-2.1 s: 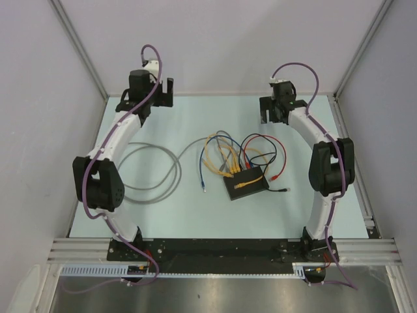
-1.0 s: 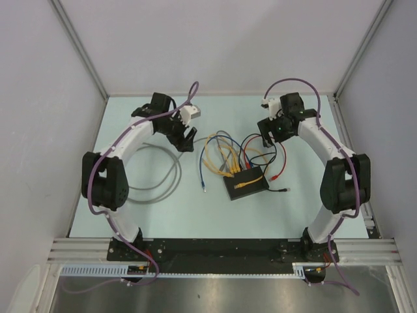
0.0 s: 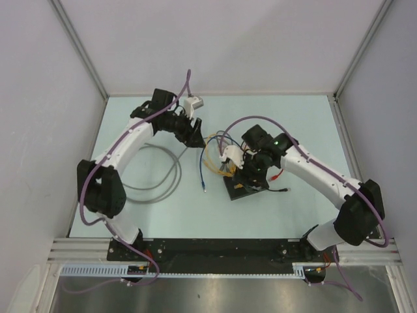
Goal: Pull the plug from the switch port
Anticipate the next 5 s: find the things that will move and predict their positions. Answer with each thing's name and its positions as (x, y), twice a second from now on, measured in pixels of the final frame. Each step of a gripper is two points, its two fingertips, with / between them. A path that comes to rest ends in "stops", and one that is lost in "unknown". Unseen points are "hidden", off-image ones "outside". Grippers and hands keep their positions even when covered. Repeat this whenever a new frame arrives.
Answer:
black network switch: (246, 183) (246, 183) (244, 180) (242, 174) (239, 168) (230, 160) (226, 156) stops
blue ethernet cable: (216, 155) (216, 155) (214, 154) (210, 152) (207, 151) (201, 150) (198, 151) (196, 151) stops
long grey cable: (158, 170) (158, 170) (157, 172) (155, 175) (153, 179) (158, 193) (159, 198) (156, 197) stops
red ethernet cable: (266, 154) (266, 154) (261, 149) (255, 141) (248, 133) (228, 127) (219, 124) stops
black ethernet cable: (262, 161) (262, 161) (259, 157) (254, 150) (249, 143) (231, 134) (222, 130) stops
yellow ethernet cable: (244, 160) (244, 160) (241, 158) (237, 154) (232, 150) (220, 143) (213, 139) stops
yellow ethernet cable: (220, 154) (220, 154) (218, 153) (214, 152) (211, 151) (204, 145) (201, 138) (202, 131) (202, 129) stops
yellow ethernet cable: (218, 162) (218, 162) (216, 161) (213, 160) (211, 158) (202, 156) (198, 155) stops
robot's left gripper: (198, 139)/(206, 146) (205, 122)/(214, 128) (209, 127)/(219, 130) (206, 145)/(216, 147) (201, 154)/(212, 156) (198, 169)/(208, 168) (188, 166)/(201, 166) (175, 150)/(190, 156) (177, 103)/(190, 118) (195, 108)/(205, 123) (167, 97)/(184, 105)
robot's right gripper: (248, 190)/(252, 176) (265, 190)/(265, 189) (267, 191)/(267, 191) (267, 190)/(267, 190) (259, 177)/(260, 177) (243, 163)/(243, 162) (239, 167)/(242, 160) (241, 126)/(249, 121) (240, 124)/(248, 122) (239, 127)/(247, 125) (241, 130)/(249, 128)

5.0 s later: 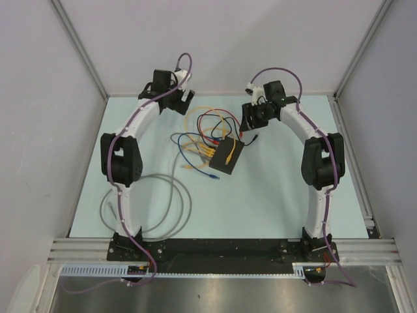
black ethernet cable: (222, 130) (223, 126) (222, 119) (222, 122) stops
robot's left gripper: (171, 99)/(188, 108) (190, 102)/(204, 112) (189, 108)/(192, 110) (179, 107)/(187, 111) (207, 120)/(213, 125) (211, 158)/(211, 158) (213, 164)/(213, 164) (207, 159)/(207, 159) (215, 173)/(215, 173) (217, 161)/(219, 164) (215, 115)/(221, 119)
robot's right gripper: (240, 130)/(248, 128) (232, 133)/(237, 132) (241, 107)/(241, 107) (241, 111)/(257, 106) (239, 118)/(251, 115) (241, 140)/(241, 140) (242, 140)/(242, 140) (241, 140)/(241, 140) (241, 140)/(241, 140) (241, 141)/(242, 141) (240, 145)/(245, 143)

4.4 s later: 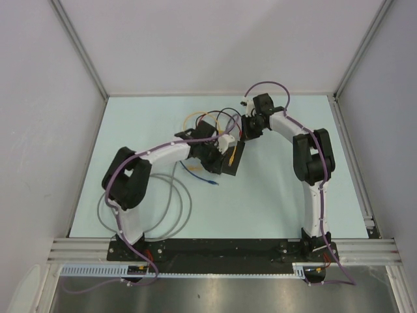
black network switch: (229, 156) (229, 156) (229, 156) (230, 164) (232, 173) (233, 177) stops
blue ethernet cable: (195, 157) (195, 157) (195, 157) (195, 166) (196, 178) (197, 183) stops
long grey cable: (150, 199) (150, 199) (150, 200) (148, 200) (145, 201) (142, 201) stops
red ethernet cable: (217, 127) (217, 127) (217, 127) (216, 133) (216, 139) (216, 142) stops
black ethernet cable: (221, 125) (221, 125) (221, 125) (220, 130) (218, 137) (216, 140) stops
yellow ethernet cable: (212, 142) (212, 142) (212, 142) (214, 149) (217, 157) (218, 161) (218, 162) (221, 161) stops
yellow ethernet cable: (201, 130) (201, 130) (201, 130) (202, 137) (203, 146) (203, 150) stops
yellow ethernet cable: (198, 158) (198, 158) (198, 158) (199, 164) (201, 173) (201, 176) stops
robot's left gripper: (220, 171)/(221, 172) (213, 110)/(220, 115) (215, 131)/(221, 135) (215, 140)/(221, 143) (218, 156)/(222, 159) (212, 154)/(219, 155) (212, 156)/(217, 157) (214, 155)/(219, 156) (219, 158)/(222, 159) (224, 161)/(227, 161) (224, 162)/(226, 162)
robot's right gripper: (241, 140)/(242, 140) (240, 144)/(245, 143) (243, 144)/(249, 142) (241, 146)/(248, 145) (241, 149)/(247, 147) (243, 156)/(250, 154) (234, 167)/(234, 167) (263, 152)/(263, 152) (226, 165)/(226, 165) (236, 170)/(236, 170) (236, 172)/(236, 172)

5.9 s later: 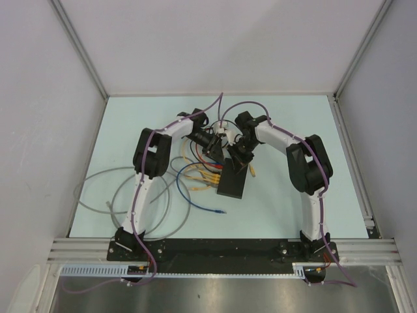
robot's left gripper: (223, 164)/(225, 164) (223, 164)/(224, 164) (223, 164)/(223, 164) (222, 164)/(223, 164) (221, 165)/(222, 165) (220, 166)/(220, 166) (219, 166)/(219, 166) (214, 163)/(214, 163) (211, 164)/(211, 164) (202, 145)/(202, 145) (183, 150)/(189, 155)

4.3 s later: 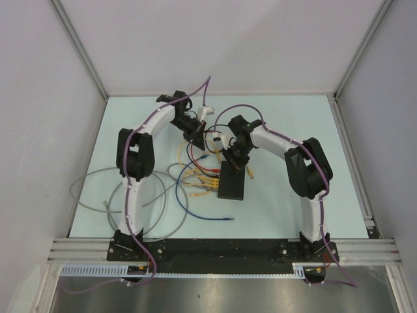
blue ethernet cable: (194, 192) (194, 192) (194, 192) (195, 193) (197, 194) (198, 194) (198, 194) (172, 169) (152, 134) (151, 138) (152, 144)
robot's left gripper: (205, 149)/(205, 149) (191, 141)/(195, 145) (180, 170)/(187, 173) (185, 173)/(185, 173) (177, 167)/(181, 168) (187, 171)/(191, 172) (190, 175)/(190, 175) (162, 145)/(162, 145) (134, 103)/(134, 103) (121, 111)/(129, 111) (159, 121)/(168, 126)

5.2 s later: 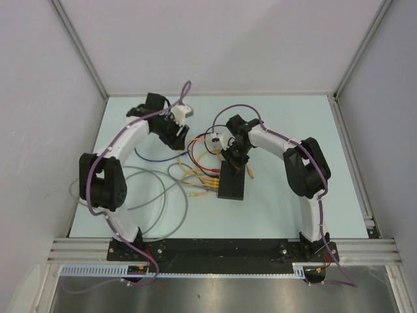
blue ethernet cable: (152, 144) (152, 144) (144, 147) (136, 147) stops
robot's left gripper: (176, 141)/(183, 148) (174, 154)/(179, 158) (170, 158)/(170, 158) (161, 135)/(168, 142) (208, 154)/(212, 159) (215, 163)/(219, 166) (218, 167)/(221, 168) stops

